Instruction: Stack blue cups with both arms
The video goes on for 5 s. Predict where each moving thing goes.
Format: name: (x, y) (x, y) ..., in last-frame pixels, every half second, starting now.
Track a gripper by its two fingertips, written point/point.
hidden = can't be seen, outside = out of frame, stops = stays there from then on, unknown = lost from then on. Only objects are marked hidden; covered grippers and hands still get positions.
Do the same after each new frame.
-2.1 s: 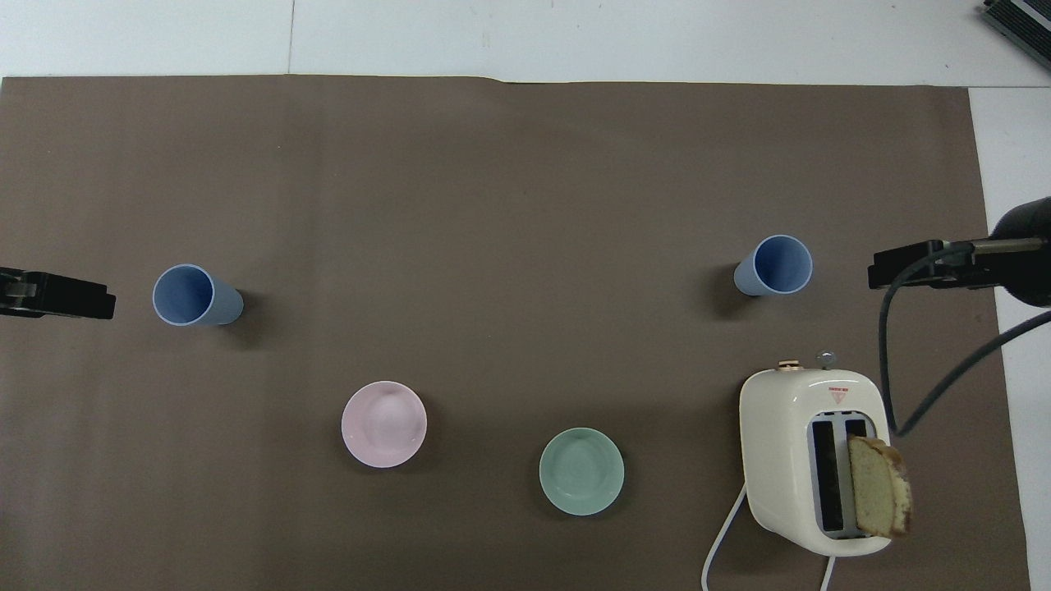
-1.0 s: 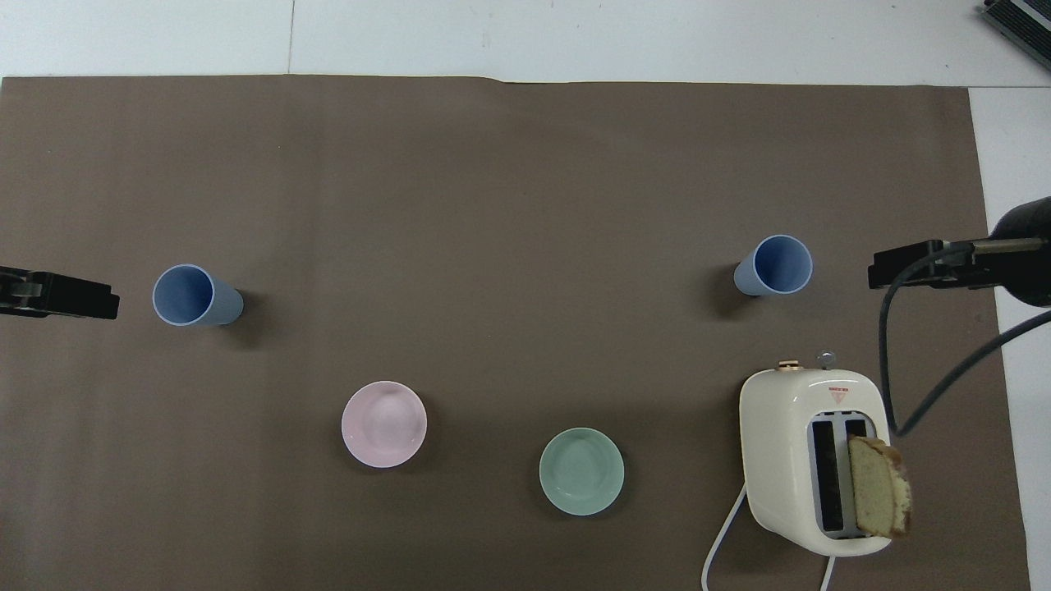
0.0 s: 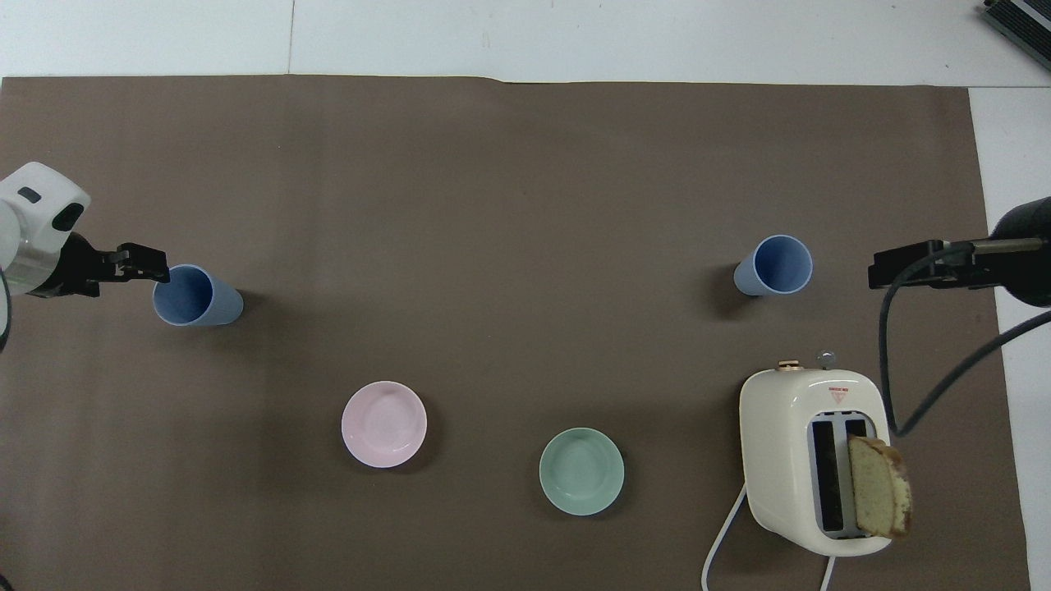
blue cup: (195, 295) (195, 295) (194, 289) (224, 262) (342, 243) (500, 281) (514, 286) (531, 293) stops
robot's left gripper: (169, 277)/(104, 293) (185, 289)/(123, 306) (179, 298)/(151, 305) (156, 258)/(153, 259) (311, 250)/(309, 251) (475, 289)/(473, 290) (492, 294)/(489, 295) (506, 286)/(483, 293) (452, 244)/(387, 264) (289, 245)/(214, 255) (190, 280)/(112, 276)
robot's right gripper: (970, 276)/(877, 277) (970, 276)/(877, 277) (970, 276)/(877, 277) (970, 276)/(877, 277) (970, 276)/(877, 277) (970, 276)/(877, 277) (970, 276)/(877, 277) (983, 276)/(890, 274) (992, 277)/(899, 273) (985, 275)/(896, 269) (912, 274)/(840, 267)

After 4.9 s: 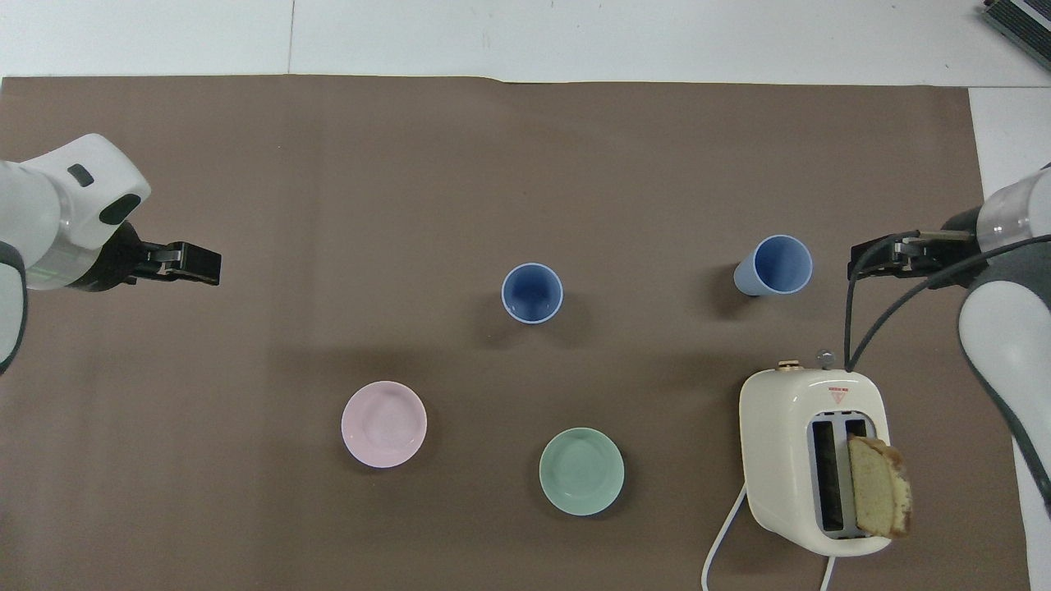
blue cup: (775, 266) (775, 266) (775, 266) (775, 266) (772, 265) (774, 244) (752, 237) (573, 260) (537, 268) (532, 272) (532, 279)
robot's left gripper: (208, 274)/(129, 274) (153, 282)/(72, 272) (108, 292)/(13, 276) (100, 300)/(1, 288) (93, 311)/outside (83, 315)/outside (85, 317)/outside (78, 317)/outside (67, 316)/outside stops
robot's right gripper: (930, 278)/(855, 270) (878, 263)/(812, 257) (846, 263)/(786, 256) (816, 266)/(782, 264) (798, 264)/(795, 264) (804, 241)/(801, 241) (672, 253)/(668, 253) (606, 266)/(602, 266) (573, 270)/(570, 270) (570, 278)/(566, 278) (571, 284)/(568, 283)

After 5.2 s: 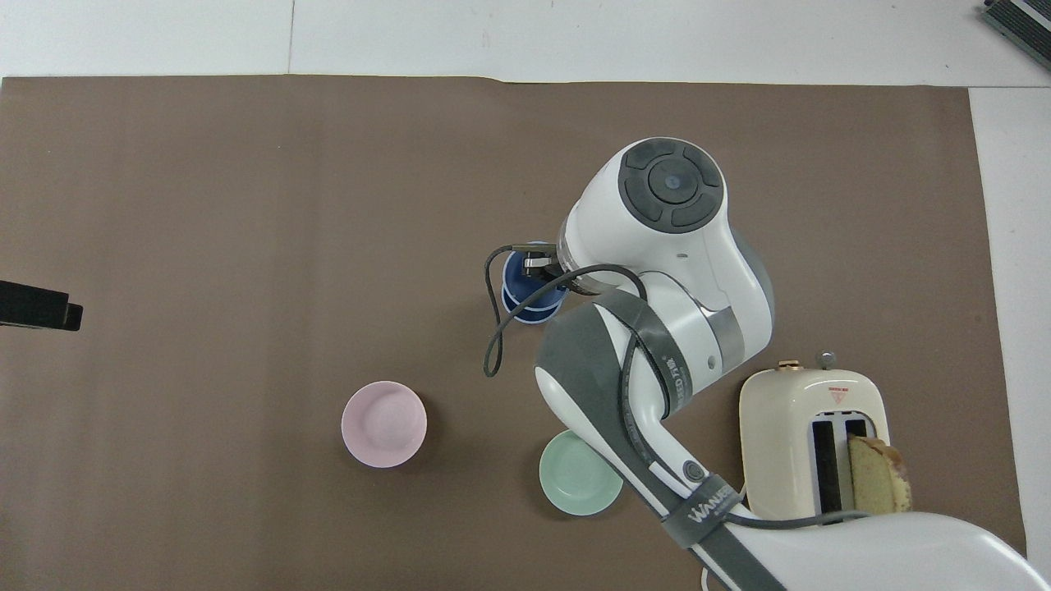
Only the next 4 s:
robot's right gripper: (568, 280)/(565, 280) (565, 283)/(559, 282) (588, 284)/(534, 280) (641, 250)/(573, 239) (715, 223)/(641, 208) (808, 230)/(728, 225) (949, 230)/(861, 238) (990, 248)/(898, 252) (998, 254)/(905, 257)

